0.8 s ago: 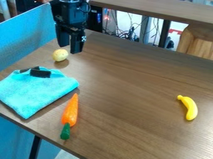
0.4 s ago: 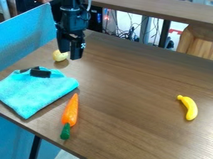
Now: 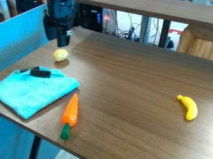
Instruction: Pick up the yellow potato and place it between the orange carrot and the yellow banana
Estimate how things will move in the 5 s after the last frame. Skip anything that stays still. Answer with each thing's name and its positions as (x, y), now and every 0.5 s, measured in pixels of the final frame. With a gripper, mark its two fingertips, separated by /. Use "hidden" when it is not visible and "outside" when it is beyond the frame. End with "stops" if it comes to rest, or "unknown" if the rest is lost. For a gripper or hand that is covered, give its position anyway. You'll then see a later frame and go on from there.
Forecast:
yellow potato: (60, 55) (60, 55) (60, 55) (60, 54) (60, 53) (66, 46) (94, 61) (127, 84) (133, 97) (133, 107) (133, 117)
black robot gripper: (52, 39)/(63, 45) (45, 43)/(55, 49) (46, 47)/(56, 52) (48, 52)/(57, 57) (49, 56)/(58, 61) (55, 51)/(65, 54) (82, 66)/(94, 72) (113, 88)/(126, 97) (117, 100)/(131, 112) (113, 111)/(128, 124) (110, 121)/(126, 136)

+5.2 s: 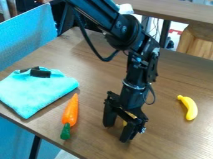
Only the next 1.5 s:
black robot gripper: (108, 125)/(125, 140) (116, 110)/(134, 125) (124, 96)/(142, 109) (132, 81)/(151, 93)

